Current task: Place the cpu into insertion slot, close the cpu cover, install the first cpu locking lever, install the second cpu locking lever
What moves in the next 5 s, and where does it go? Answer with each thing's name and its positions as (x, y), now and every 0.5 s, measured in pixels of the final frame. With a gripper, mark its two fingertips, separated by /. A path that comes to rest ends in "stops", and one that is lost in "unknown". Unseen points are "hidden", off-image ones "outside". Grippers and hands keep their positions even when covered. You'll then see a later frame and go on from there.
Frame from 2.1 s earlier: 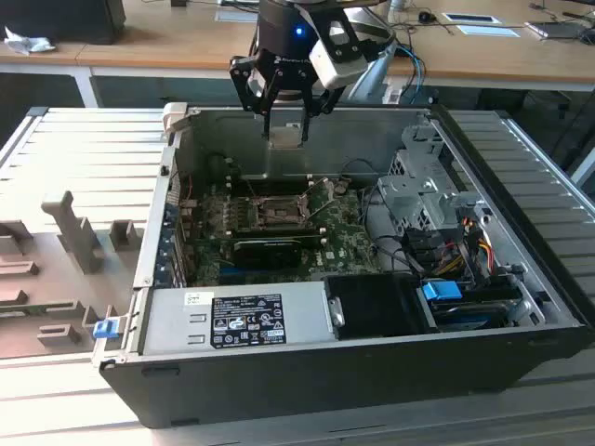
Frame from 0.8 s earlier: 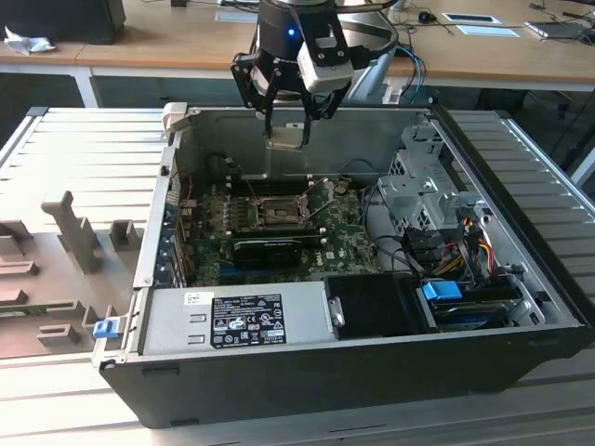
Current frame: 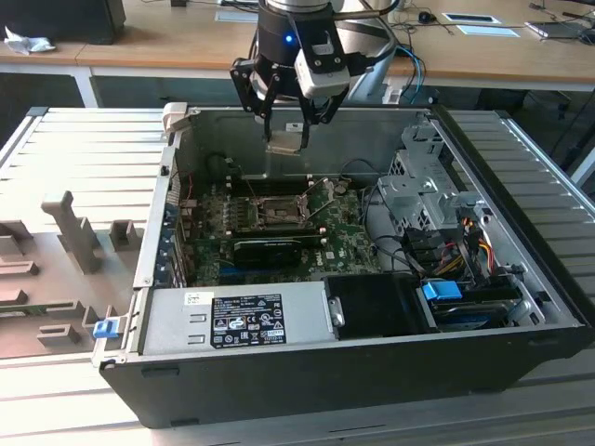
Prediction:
silver CPU chip: (284, 143) (284, 145) (284, 145) (284, 145) (284, 147) (284, 147) (285, 148) (285, 150) (285, 152) stops
gripper: (302, 146)/(271, 141) (302, 147)/(271, 142) (302, 148)/(271, 143) (302, 148)/(271, 142) (303, 149)/(272, 142) (303, 151)/(274, 142) (304, 152)/(275, 142) (304, 154)/(277, 143) (304, 157)/(278, 145) (304, 160)/(281, 146) (303, 165)/(285, 148)

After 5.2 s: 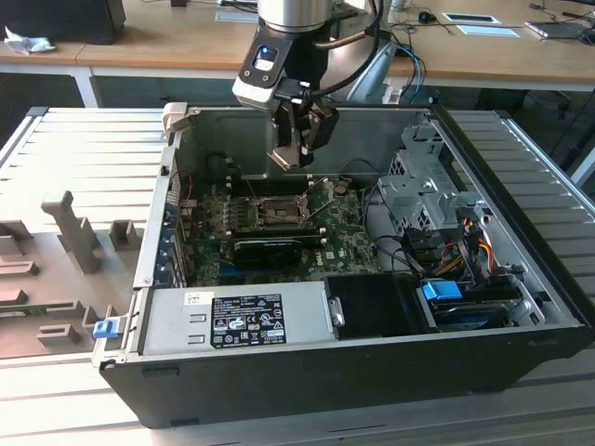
silver CPU chip: (286, 157) (287, 158) (287, 159) (288, 160) (288, 165) (288, 171) (287, 178) (287, 182) (286, 186) (286, 189) (285, 192)
gripper: (303, 166)/(286, 149) (302, 168)/(288, 150) (301, 170)/(290, 151) (301, 172)/(292, 153) (299, 177)/(293, 157) (297, 183)/(293, 163) (296, 190)/(292, 171) (295, 193)/(291, 174) (295, 197)/(291, 178) (294, 201)/(290, 181) (293, 204)/(290, 185)

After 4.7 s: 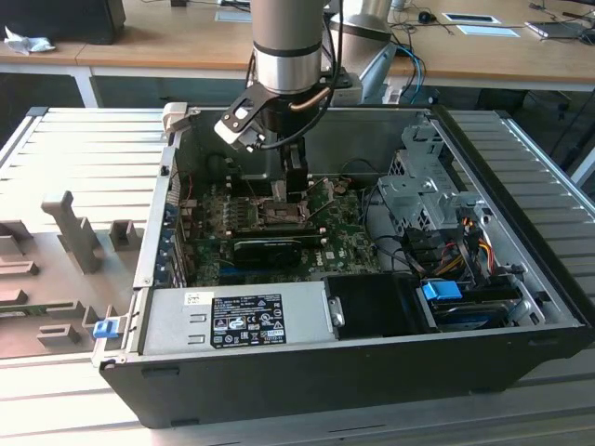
silver CPU chip: (285, 190) (285, 193) (284, 196) (283, 199) (282, 202) (281, 205) stops
gripper: (294, 202)/(291, 183) (292, 205)/(290, 186) (289, 208)/(286, 189) (286, 213)/(284, 194) (286, 216)/(283, 198) (285, 218)/(283, 199) (285, 220)/(283, 201) (284, 221)/(283, 203) (284, 222)/(283, 203) (285, 224)/(282, 200) (285, 218)/(283, 198)

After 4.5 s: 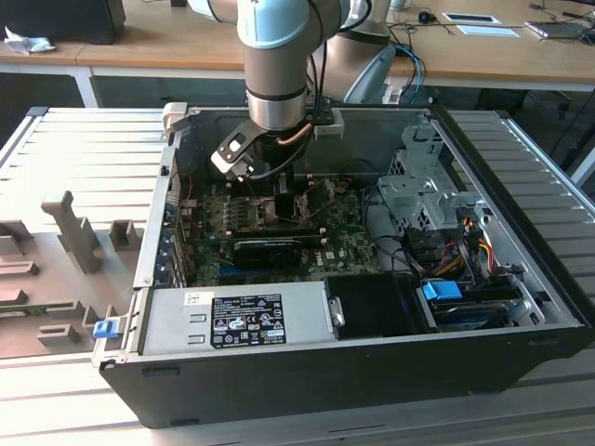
gripper: (285, 224)/(282, 200) (285, 218)/(283, 198) (284, 212)/(284, 202) (284, 205)/(284, 205) (284, 204)/(284, 204) (284, 203)/(284, 203) (290, 204)/(290, 203) stops

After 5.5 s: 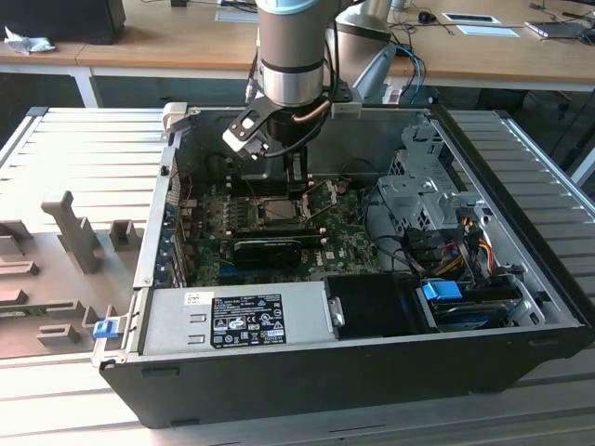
gripper: (295, 199)/(295, 199) (296, 196)/(296, 196) (296, 195)/(296, 195) (300, 195)/(300, 195) (305, 195)/(305, 194) (306, 194)/(306, 194) (307, 190)/(307, 190) (309, 189)/(309, 189) stops

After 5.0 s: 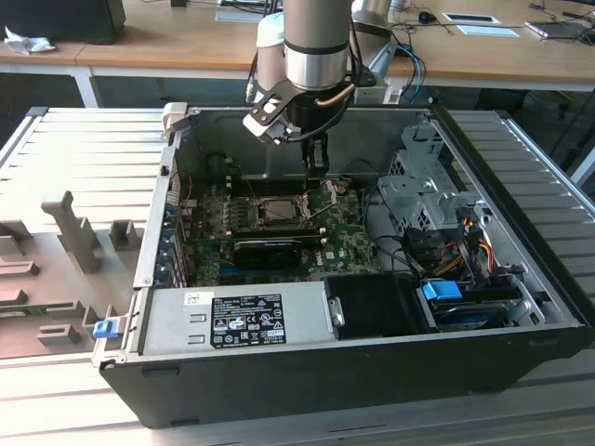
gripper: (312, 189)/(312, 189) (321, 189)/(321, 189) (324, 189)/(324, 189) (326, 189)/(326, 189) (328, 189)/(328, 189) (332, 189)/(332, 189) (339, 189)/(339, 189) (341, 189)/(341, 189) (343, 189)/(343, 189) (347, 190)/(346, 189) (348, 193)/(348, 193)

